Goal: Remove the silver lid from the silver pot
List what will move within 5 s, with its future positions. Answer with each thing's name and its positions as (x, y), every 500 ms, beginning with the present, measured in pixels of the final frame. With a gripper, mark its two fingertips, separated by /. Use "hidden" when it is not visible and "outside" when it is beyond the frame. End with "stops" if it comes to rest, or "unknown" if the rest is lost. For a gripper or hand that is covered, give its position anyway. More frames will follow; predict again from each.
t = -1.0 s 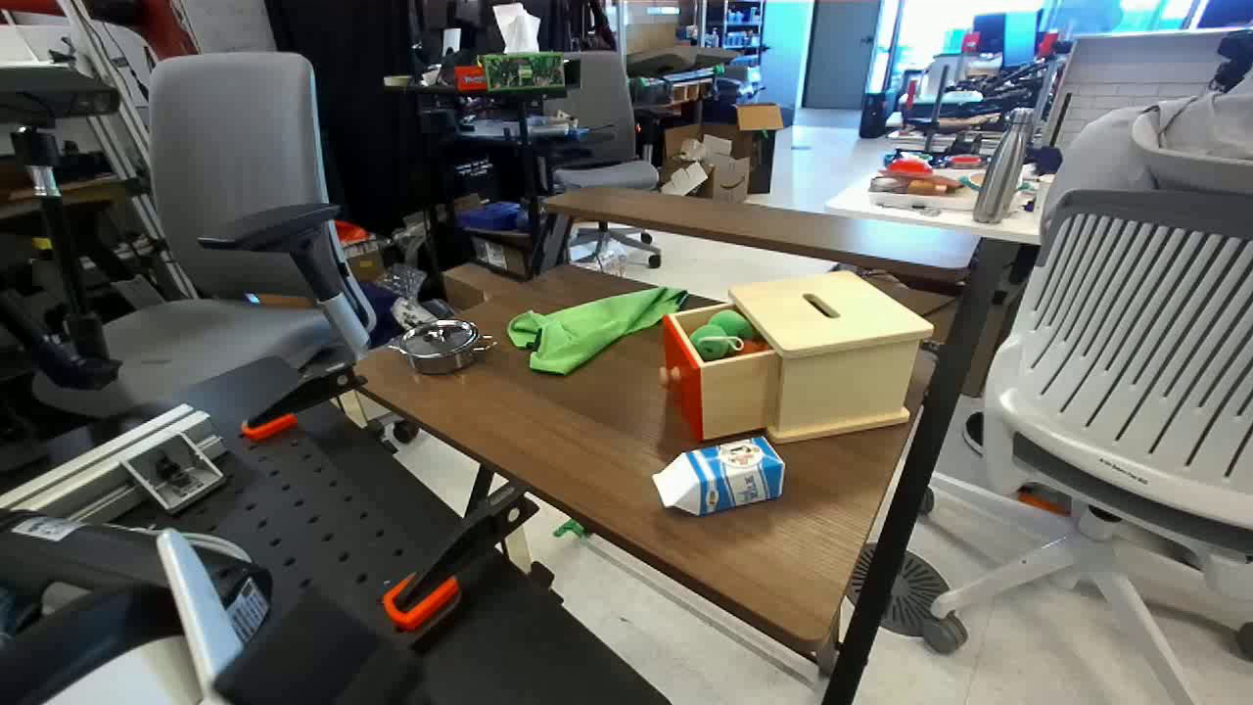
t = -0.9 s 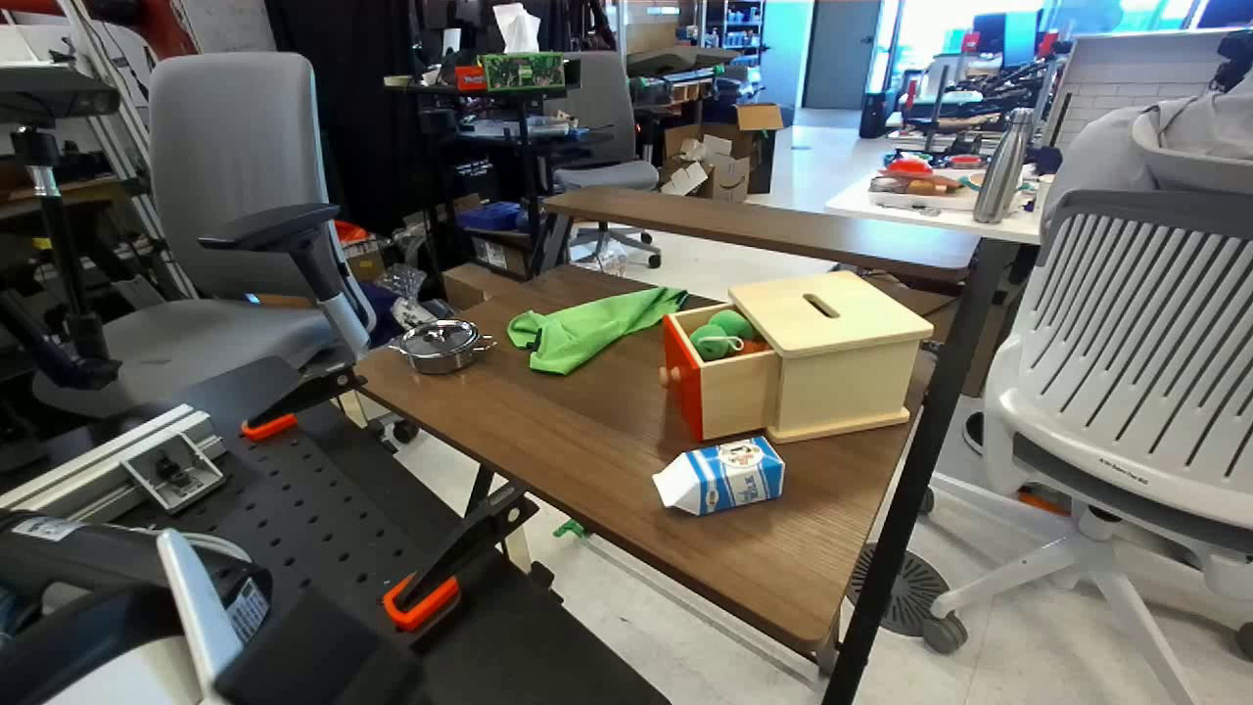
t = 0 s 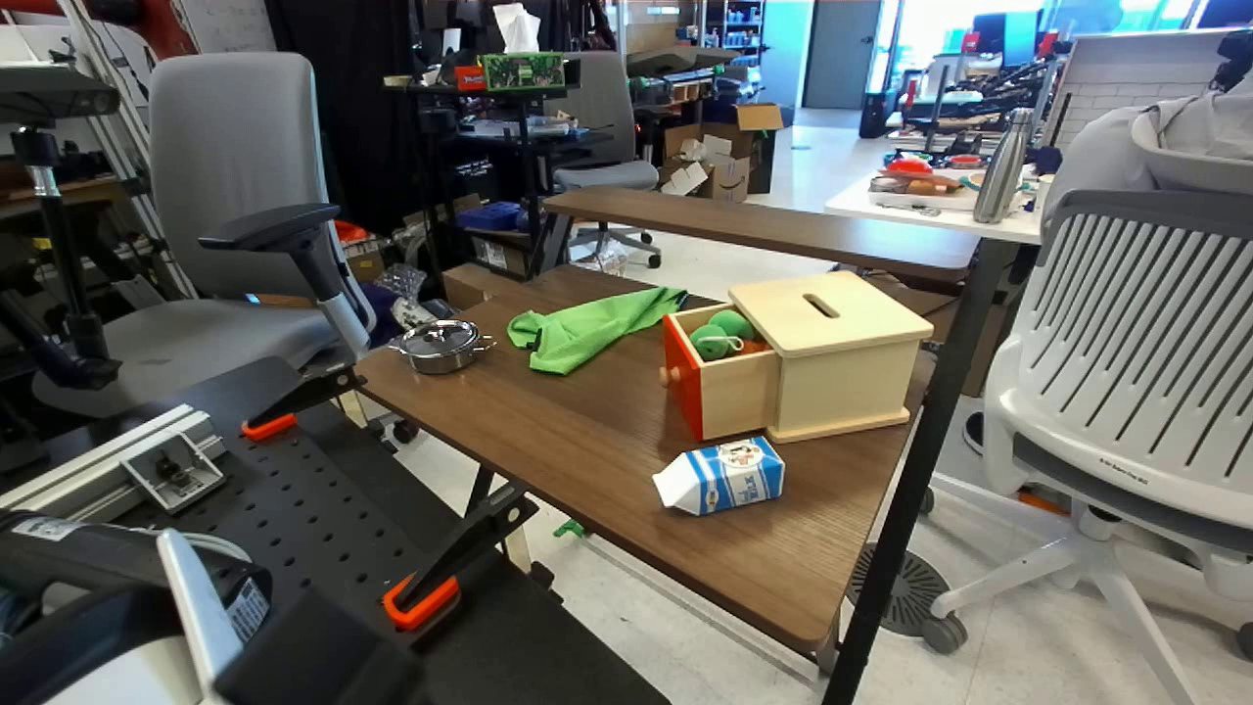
silver pot lid: (439, 337) (439, 337) (439, 337) (439, 337) (439, 337) (439, 337) (439, 337) (440, 336) (449, 330) (490, 285) (523, 261)
gripper: outside outside (369, 88)/(299, 99) (386, 216)/(326, 220) (413, 279)/(362, 270) (436, 317)/(392, 303) (434, 335)/(404, 324) (447, 341)/(424, 333) (451, 330)/(441, 327) (485, 291)/(477, 288) (533, 252)/(525, 248)

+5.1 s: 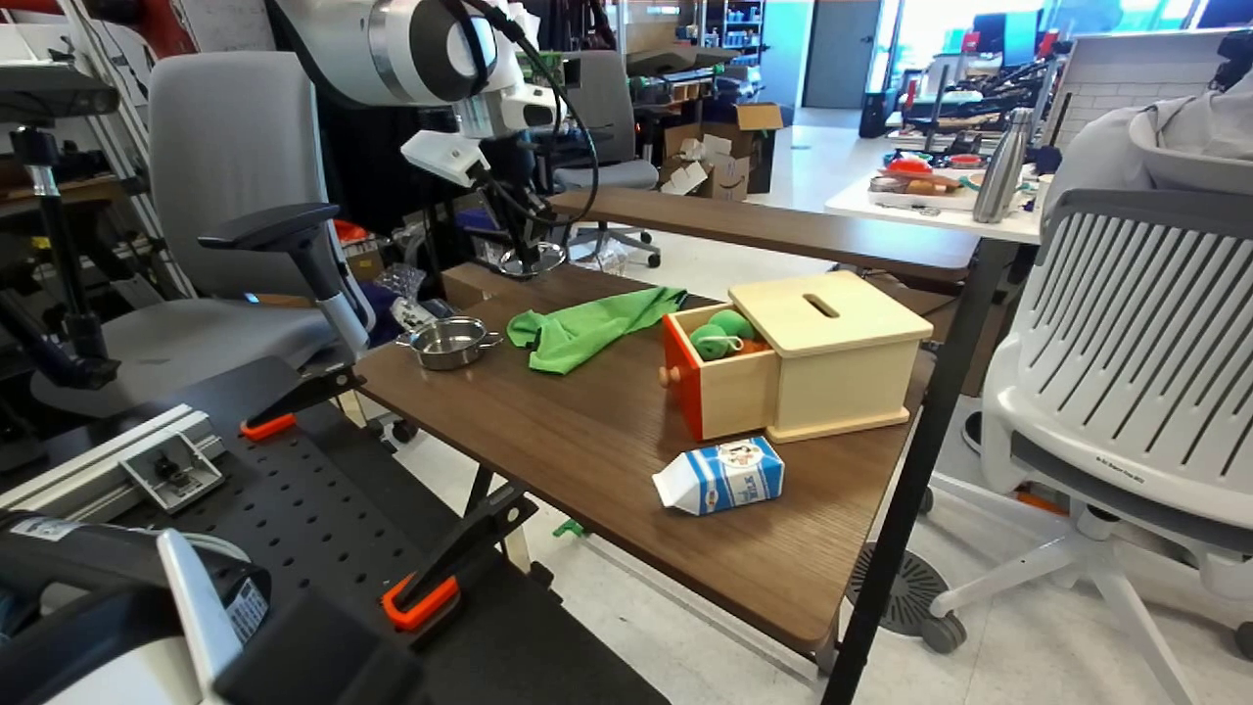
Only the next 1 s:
silver pot lid: (531, 259) (531, 294) (540, 302)
gripper: (534, 260)/(526, 256) (531, 296)/(524, 291) (539, 303)/(530, 297)

